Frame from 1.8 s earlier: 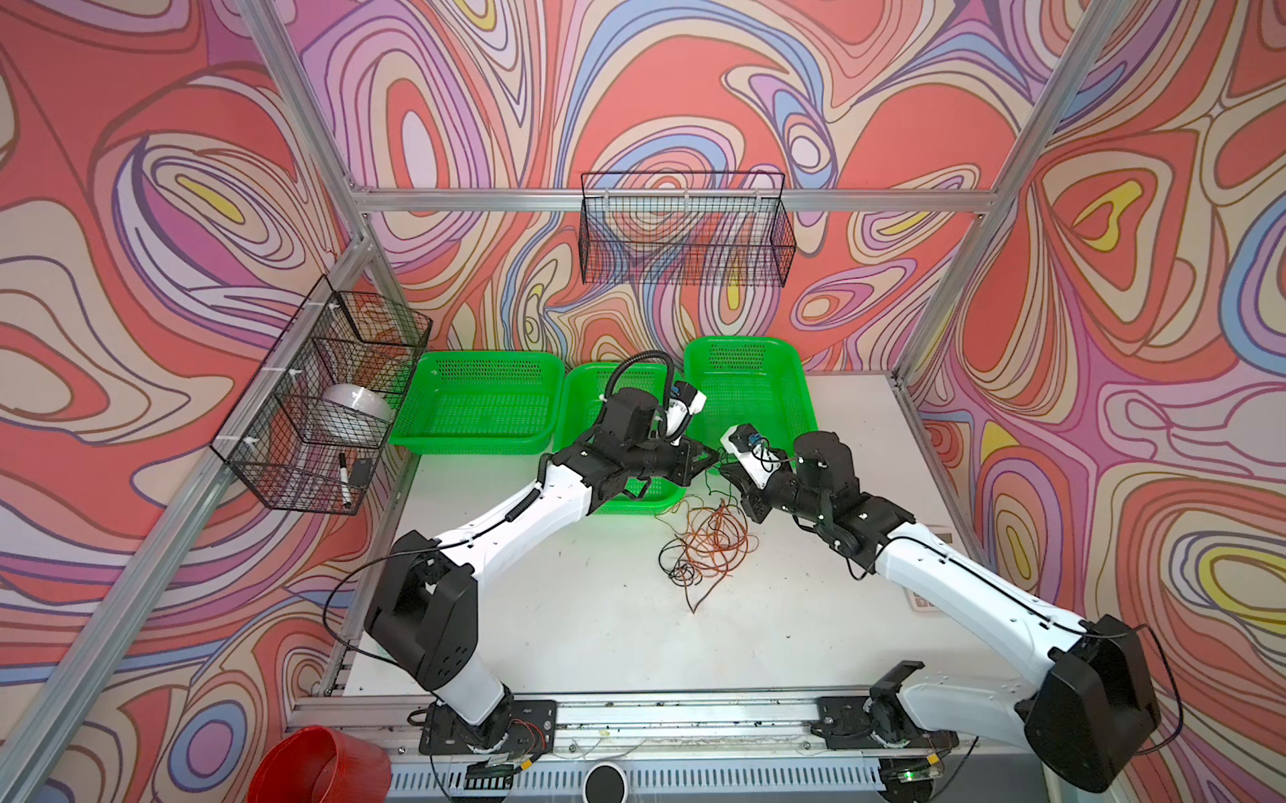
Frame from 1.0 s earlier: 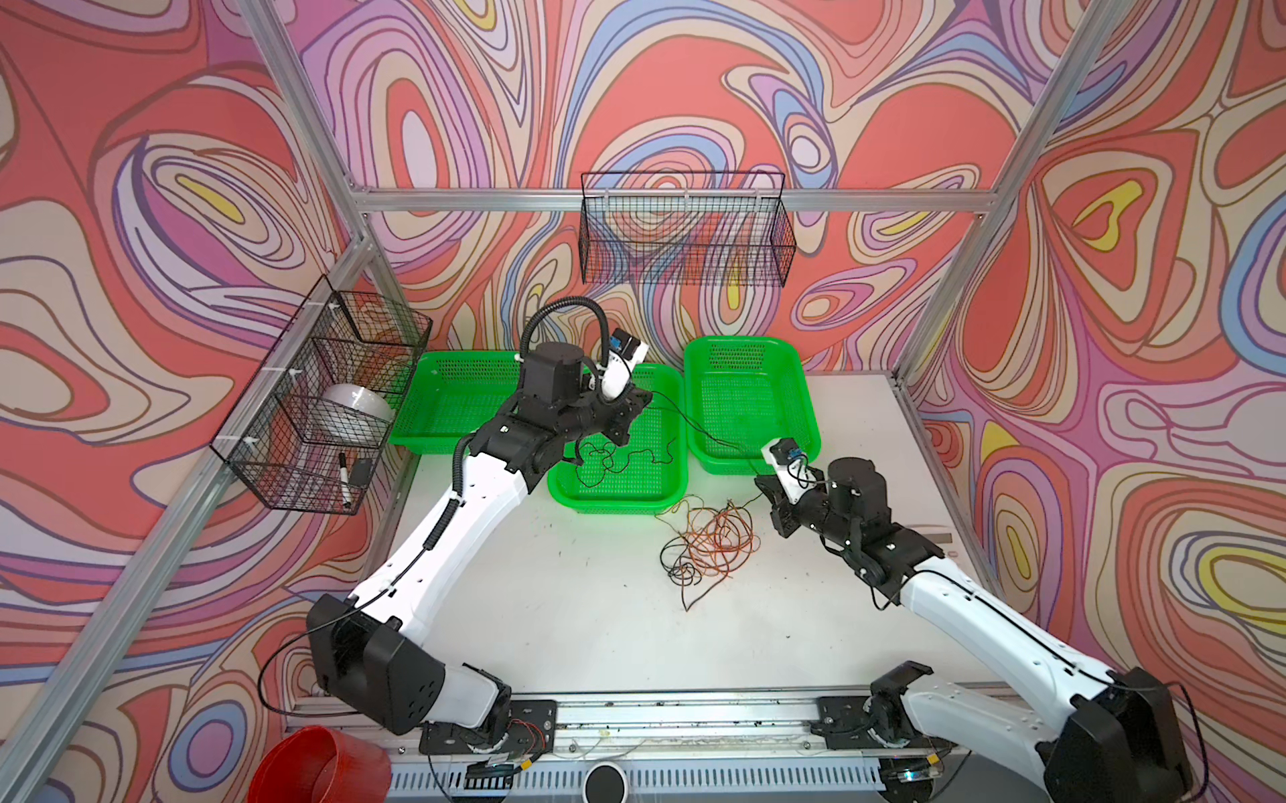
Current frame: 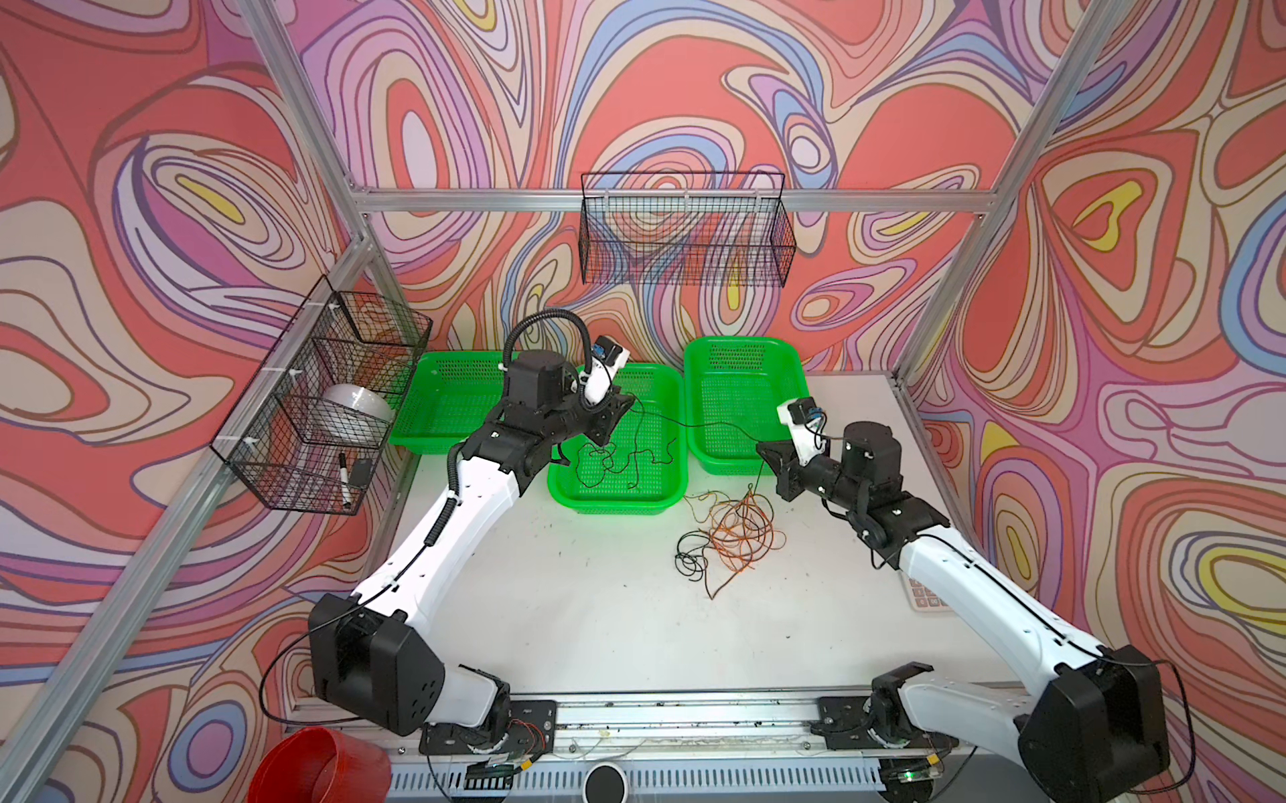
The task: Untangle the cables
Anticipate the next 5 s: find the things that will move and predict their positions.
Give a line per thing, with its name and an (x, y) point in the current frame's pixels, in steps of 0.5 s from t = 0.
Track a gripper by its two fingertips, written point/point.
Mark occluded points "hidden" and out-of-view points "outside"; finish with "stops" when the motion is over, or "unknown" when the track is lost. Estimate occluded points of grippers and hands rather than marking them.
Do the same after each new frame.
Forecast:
black cable: (733, 522) (726, 503) (721, 496) (715, 489) (709, 477) (703, 460) (687, 416) (607, 347) (635, 436) (621, 456) (621, 456)
coiled black cable: (697, 554) (706, 543) (709, 538) (704, 537) (696, 535) (690, 533) (697, 528) stops
red cable: (742, 526) (733, 513) (729, 510) (723, 509) (712, 505) (704, 504) (707, 514) stops
long red cable: (739, 532) (731, 518) (727, 514) (720, 515) (707, 515) (698, 516) (703, 523) (713, 520) stops
orange cable: (729, 532) (724, 523) (721, 521) (715, 520) (704, 518) (697, 516) (705, 518) stops
robot's left gripper: (620, 390)/(633, 400) (662, 414)/(697, 453) (706, 409)/(732, 451) (728, 442)/(728, 443) (723, 428)/(723, 429) (726, 375)/(726, 376) (700, 319)/(701, 320) (634, 264)/(635, 264) (644, 380)/(645, 380) (613, 402)/(639, 417) (608, 388)/(651, 418)
robot's right gripper: (757, 446)/(757, 446) (735, 424)/(735, 424) (725, 441)/(725, 441) (731, 438)/(731, 438) (724, 472)/(741, 450) (706, 506)/(714, 501) (726, 497)/(726, 497) (749, 507)/(749, 507) (746, 487)/(764, 482) (760, 497)/(783, 498) (762, 516)/(762, 516)

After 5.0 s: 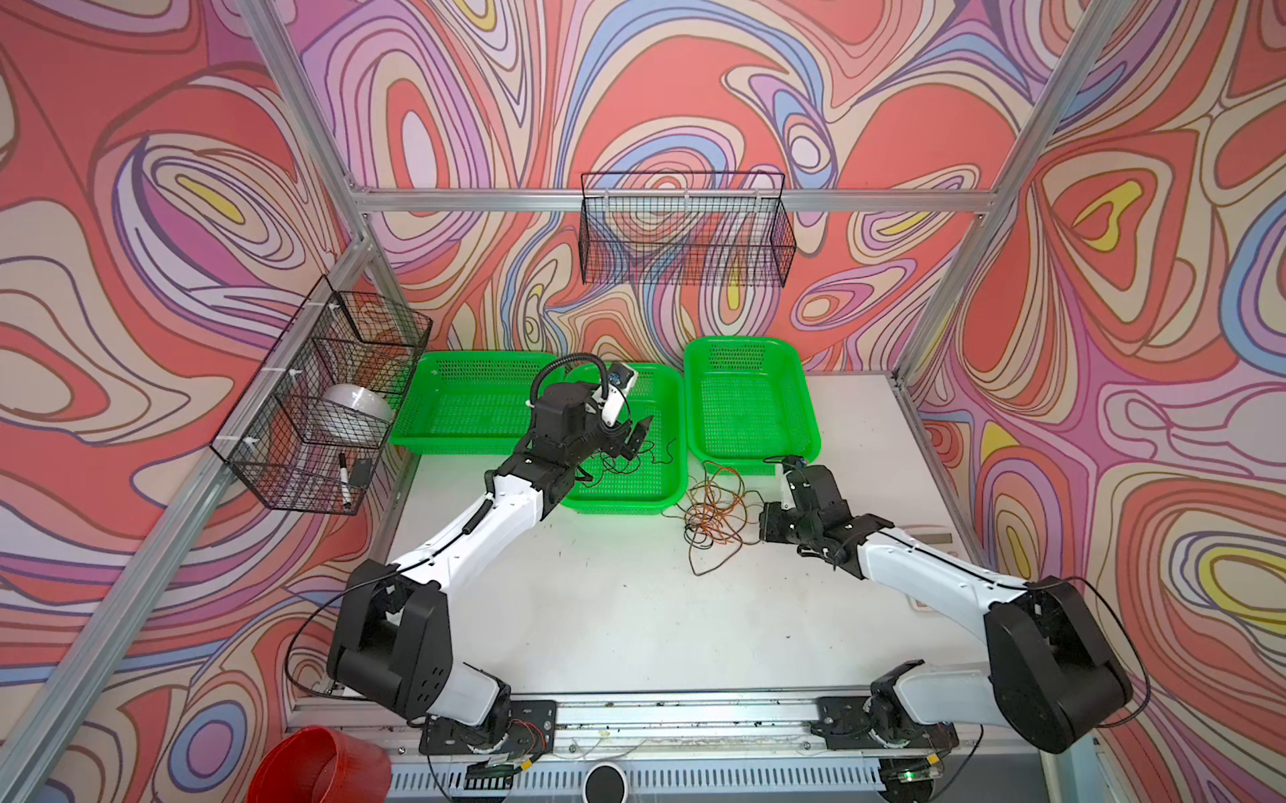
red cable: (715, 512) (748, 478) (744, 475) (735, 474) (726, 466) (724, 465) (726, 457) (733, 442) (735, 414) (731, 399) (731, 396)
long red cable: (713, 520) (739, 518) (741, 520) (731, 520) (719, 520) stops
robot's left gripper: (608, 388)/(651, 418) (700, 433)/(728, 478) (765, 457)/(786, 495) (787, 452)/(788, 454) (791, 410)/(792, 411) (802, 391)/(803, 393) (809, 371)/(810, 372) (814, 349)/(816, 351) (828, 303)/(829, 305) (809, 256)/(811, 258) (804, 272)/(805, 274)
robot's right gripper: (762, 516)/(762, 516) (770, 455)/(770, 455) (759, 440)/(759, 440) (771, 430)/(802, 412) (771, 491)/(799, 474) (734, 473)/(753, 459) (723, 491)/(742, 473) (727, 498)/(753, 477) (729, 481)/(754, 470) (741, 477)/(771, 466) (765, 500)/(798, 501)

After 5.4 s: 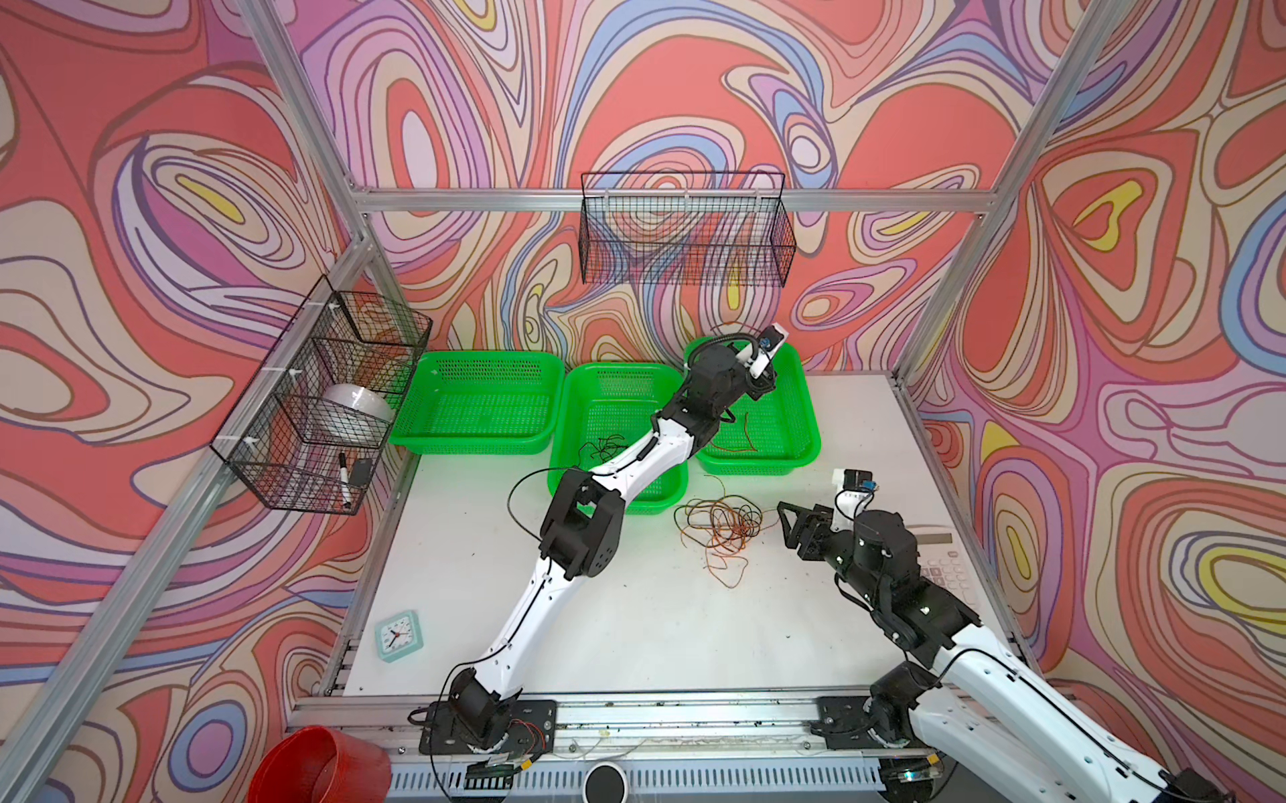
long red cable: (715, 528) (715, 528) (715, 528) (715, 531) (712, 538) (710, 541) (714, 532) (721, 512) (723, 489) (723, 472) (734, 467)
orange cable: (717, 538) (717, 538) (717, 538) (716, 540) (711, 551) (707, 561) (707, 563) (706, 558) (697, 557) (691, 556) (703, 549)
robot's left gripper: (776, 343)/(778, 345) (738, 372)/(770, 403) (702, 361)/(739, 397) (636, 448)/(667, 480) (646, 487)/(663, 516) (668, 493)/(686, 523) (702, 492)/(703, 493) (723, 474)/(724, 475) (727, 441)/(728, 443) (716, 465)/(717, 467) (745, 415)/(746, 416)
robot's right gripper: (780, 505)/(813, 508) (779, 503)/(815, 507) (724, 531)/(746, 522) (693, 547)/(712, 534) (710, 519)/(710, 519) (720, 511)/(720, 511) (757, 499)/(766, 494) (729, 500)/(758, 482) (764, 470)/(764, 470) (758, 436)/(781, 422) (726, 502)/(749, 484)

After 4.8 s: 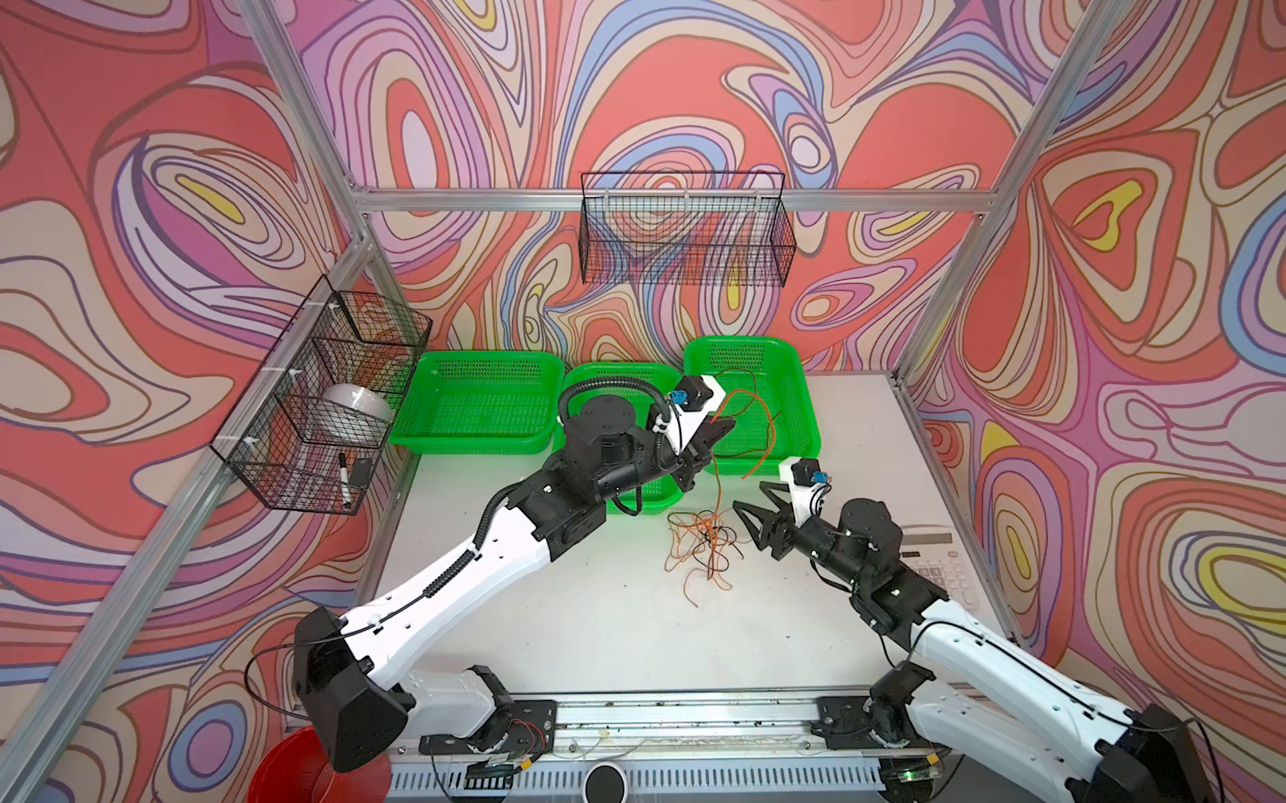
coiled black cable: (717, 540) (735, 546) (748, 546) (760, 554) stops
long red cable: (729, 470) (742, 462) (778, 393) (804, 337) (791, 309) (780, 299) (773, 301) (769, 302) (770, 314) (769, 364) (751, 373)
orange cable: (699, 552) (709, 544) (713, 516) (713, 528) (713, 525) (702, 526) (686, 528) stops
robot's left gripper: (732, 422)/(734, 424) (769, 416)/(770, 417) (813, 327)/(814, 329) (836, 238)/(838, 240) (822, 188)/(824, 190) (785, 175)/(787, 177) (789, 187)/(791, 189) (791, 188)/(793, 190) (786, 200)/(788, 202) (756, 273)/(757, 274) (748, 275)/(749, 276)
robot's right gripper: (735, 502)/(759, 485) (716, 483)/(725, 477) (702, 500)/(704, 500) (702, 519)/(707, 518) (705, 529)/(713, 529) (706, 536)/(728, 528) (696, 508)/(724, 489) (675, 505)/(702, 481) (648, 462)/(648, 462) (668, 429)/(668, 429) (671, 437)/(671, 437)

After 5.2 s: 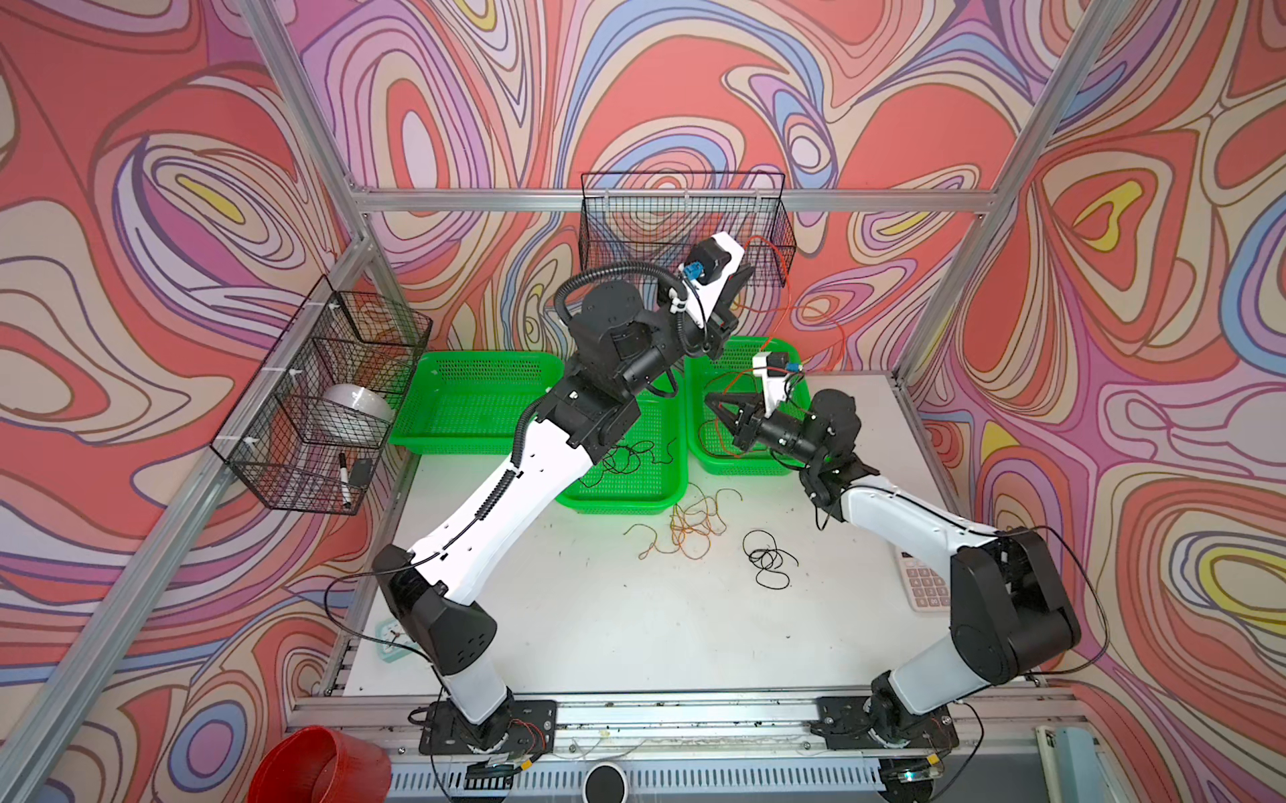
coiled black cable: (768, 558) (768, 558) (768, 558) (768, 558) (768, 558) (768, 558) (768, 558) (768, 558) (767, 558) (766, 556) (758, 529)
long red cable: (753, 373) (748, 399) (752, 410) stops
robot's left gripper: (750, 268)/(751, 269) (753, 331)/(754, 332) (745, 358)/(746, 358) (727, 367)/(759, 384) (722, 375)/(754, 396) (746, 389)/(771, 405) (756, 382)/(757, 383) (741, 375)/(744, 375) (713, 387)/(749, 404) (707, 373)/(747, 403) (679, 422)/(712, 457)
robot's right gripper: (707, 397)/(707, 397) (724, 418)/(735, 415) (751, 427)/(778, 422) (773, 435)/(806, 428) (785, 438)/(817, 424) (785, 436)/(816, 422) (783, 457)/(813, 443) (784, 427)/(820, 417) (776, 517)/(803, 520) (759, 549)/(767, 550) (758, 508)/(758, 508)

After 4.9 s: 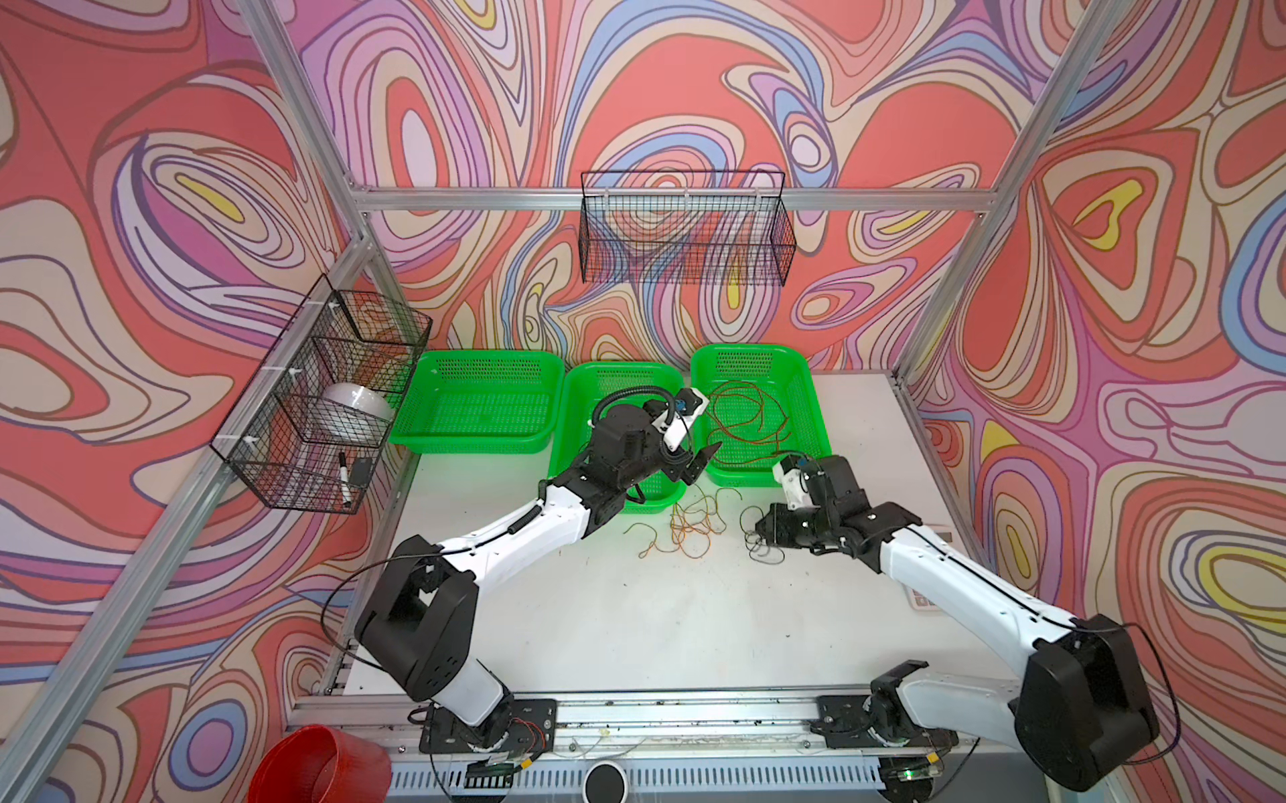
coiled black cable: (762, 534) (744, 507) (735, 506) (707, 470) (679, 435) (653, 430) (643, 433) stops
robot's left gripper: (683, 408)/(719, 444) (695, 456)/(723, 501) (721, 444)/(737, 468) (666, 410)/(674, 417) (603, 410)/(613, 415) (555, 402)/(593, 417) (523, 418)/(566, 434) (597, 469)/(625, 496) (637, 533)/(658, 562) (634, 532)/(655, 556) (645, 529)/(645, 530)
robot's right gripper: (757, 528)/(757, 528) (749, 481)/(749, 481) (741, 494)/(741, 494) (739, 484)/(739, 484) (715, 442)/(715, 442) (657, 404)/(657, 404) (656, 417)/(656, 417) (654, 400)/(674, 394) (718, 421)/(743, 411) (741, 448)/(768, 438) (729, 488)/(751, 473)

